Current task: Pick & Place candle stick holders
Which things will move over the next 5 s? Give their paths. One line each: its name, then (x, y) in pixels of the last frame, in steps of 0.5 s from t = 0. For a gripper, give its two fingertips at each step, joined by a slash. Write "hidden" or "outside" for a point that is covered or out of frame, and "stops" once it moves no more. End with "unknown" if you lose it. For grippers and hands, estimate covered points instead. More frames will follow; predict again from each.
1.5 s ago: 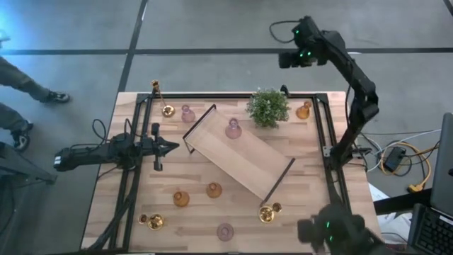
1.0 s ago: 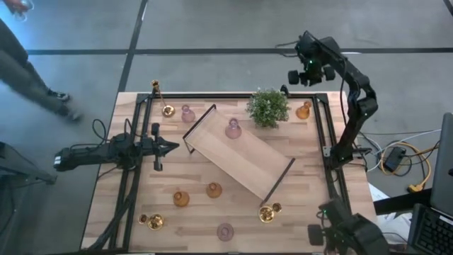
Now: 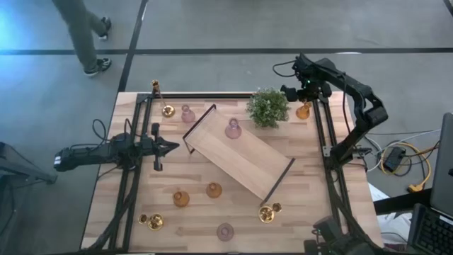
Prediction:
amber glass candle holder: (304, 110) (303, 111) (302, 111) (303, 107) (305, 102) (303, 84) (287, 101) (268, 128) (254, 140) stops
robot's right gripper: (301, 102)/(305, 102) (301, 103)/(304, 102) (301, 107)/(304, 107) (301, 109)/(301, 109) (305, 103)/(306, 103) (313, 80)/(313, 80) (294, 93)/(294, 92) (273, 132)/(273, 131) (260, 137)/(260, 136) (259, 135)/(259, 134) (255, 136)/(255, 135)

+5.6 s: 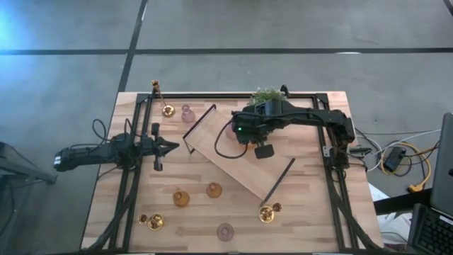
robot's left gripper: (179, 146)/(180, 146) (179, 146)/(180, 146) (179, 146)/(180, 146) (179, 145)/(180, 146) (179, 146)/(180, 146) (179, 146)/(180, 146) (179, 146)/(180, 146) (179, 146)/(180, 146) (179, 145)/(179, 146) (175, 148)/(175, 149) (192, 171)/(191, 172)
robot's right gripper: (252, 137)/(251, 137) (250, 137)/(250, 137) (250, 138)/(249, 137) (249, 140)/(248, 136) (249, 139)/(248, 133) (250, 146)/(249, 140) (258, 173)/(257, 168) (249, 182)/(248, 179) (243, 191)/(241, 187) (249, 163)/(248, 160) (253, 145)/(253, 143)

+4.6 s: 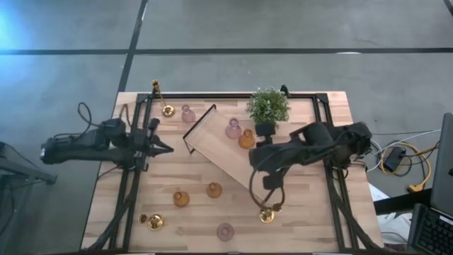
robot's left gripper: (179, 151)/(178, 152) (194, 176)/(193, 177) (205, 193)/(203, 195) (212, 205)/(207, 210) (218, 220)/(213, 224) (221, 227)/(215, 230) (220, 232)/(214, 234) (224, 233)/(218, 236) (224, 231)/(219, 233) (224, 232)/(223, 233) (227, 232)/(223, 235)
robot's right gripper: (250, 158)/(250, 156) (255, 143)/(255, 141) (255, 140)/(255, 137) (256, 140)/(256, 136) (255, 129)/(255, 126) stops

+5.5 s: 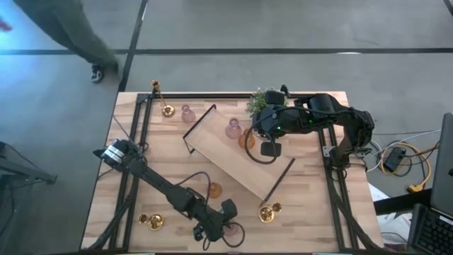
pink glass candle holder: (229, 228) (226, 220) (222, 211) (222, 209) (220, 204) (227, 189) (235, 183) (239, 186) stops
robot's left gripper: (227, 227)/(221, 231) (223, 219)/(218, 223) (219, 211)/(215, 213) (219, 212)/(218, 213) (222, 207)/(221, 208) (222, 187)/(221, 189) (225, 183)/(224, 184) (229, 186)/(229, 187) stops
robot's right gripper: (255, 127)/(255, 123) (255, 127)/(255, 123) (255, 127)/(255, 123) (255, 127)/(255, 123) (257, 131)/(257, 127) (252, 149)/(252, 146) (242, 176)/(240, 172) (236, 185)/(233, 177) (238, 194)/(233, 186) stops

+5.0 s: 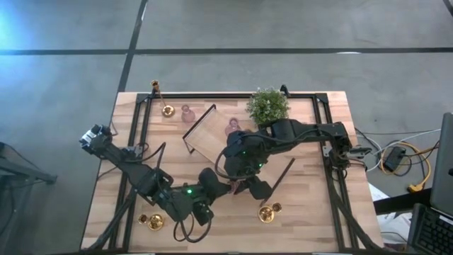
pink glass candle holder: (241, 186) (242, 186) (247, 174) (251, 161) (261, 147) (267, 145) (267, 145) (265, 147) (262, 147) stops
robot's left gripper: (232, 184)/(231, 185) (232, 184)/(231, 187) (224, 173)/(224, 181) (211, 166)/(211, 175) (201, 161)/(203, 171) stops
robot's right gripper: (236, 194)/(232, 189) (238, 195)/(234, 190) (243, 183)/(239, 177) (248, 169)/(246, 162) (254, 153)/(253, 147) (260, 145)/(260, 139) (262, 146)/(262, 140) (257, 148)/(258, 143) stops

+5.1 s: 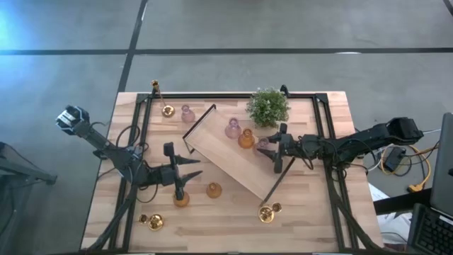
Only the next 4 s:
robot's left gripper: (200, 161)/(202, 170) (200, 161)/(202, 170) (200, 161)/(202, 170) (200, 160)/(202, 170) (199, 159)/(202, 168) (195, 151)/(198, 160) (193, 147)/(197, 156) (192, 144)/(196, 152) (191, 143)/(196, 152)
robot's right gripper: (256, 148)/(258, 140) (256, 148)/(258, 139) (257, 149)/(259, 136) (264, 146)/(265, 132) (287, 144)/(284, 128) (279, 144)/(277, 129) (285, 156)/(280, 145) (279, 168)/(276, 161) (289, 194)/(289, 190)

